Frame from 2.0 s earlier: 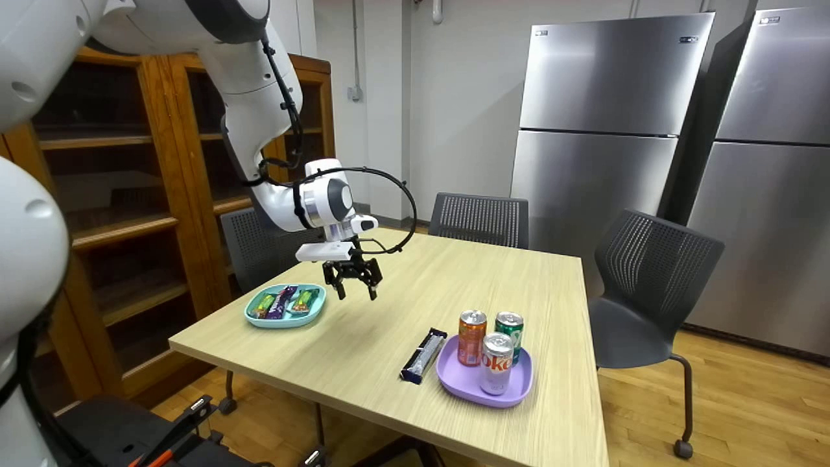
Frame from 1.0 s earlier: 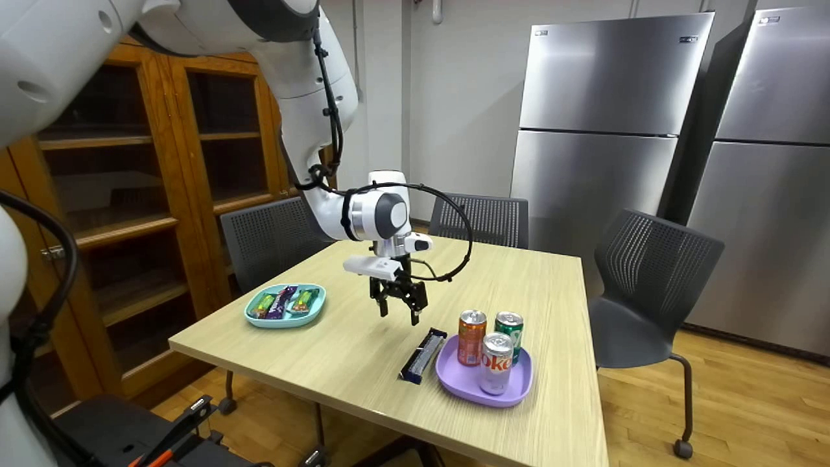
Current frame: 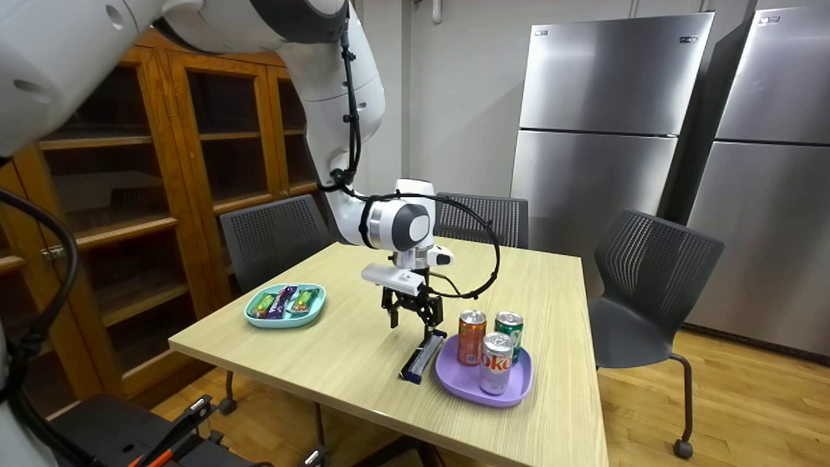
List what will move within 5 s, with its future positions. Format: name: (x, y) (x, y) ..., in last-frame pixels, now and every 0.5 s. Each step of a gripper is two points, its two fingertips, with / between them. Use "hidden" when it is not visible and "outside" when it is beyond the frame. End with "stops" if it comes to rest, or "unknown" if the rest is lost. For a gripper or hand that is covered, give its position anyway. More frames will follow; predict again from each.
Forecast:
dark blue and silver snack bar: (423, 355) (423, 355) (423, 355) (423, 355) (423, 355) (423, 355) (420, 354) (412, 351) (406, 342) (399, 332) (383, 312)
gripper: (427, 339)/(395, 328) (428, 345)/(396, 334) (435, 349)/(402, 337) (436, 353)/(403, 341) (436, 356)/(403, 344) (434, 356)/(400, 344) (432, 354)/(398, 342) (425, 353)/(402, 345) (416, 346)/(407, 343) (409, 333)/(400, 331) (395, 312)/(386, 311)

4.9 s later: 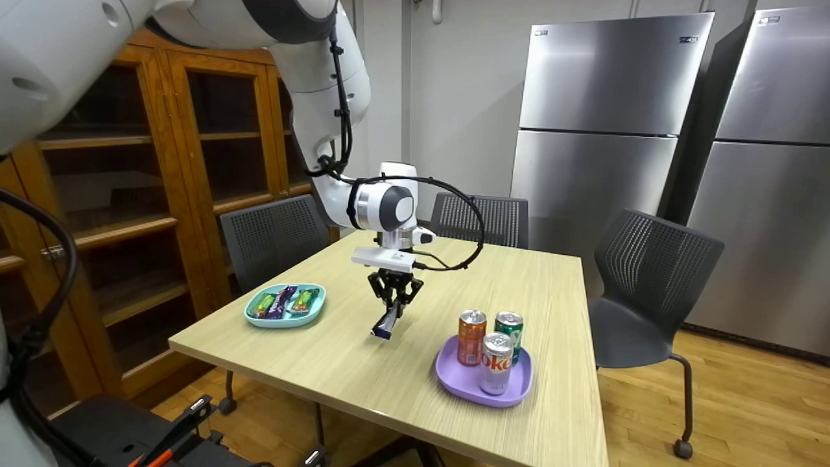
dark blue and silver snack bar: (389, 317) (366, 302) (338, 294) (315, 291) (300, 292) (295, 295) stops
gripper: (400, 317)/(391, 316) (376, 302)/(367, 302) (347, 293)/(338, 294) (321, 289)/(312, 290) (306, 288)/(297, 289) (302, 291)/(293, 292) (299, 294)/(290, 295) (306, 291)/(284, 294) (315, 285)/(281, 289) (325, 275)/(292, 279) (342, 262)/(309, 265)

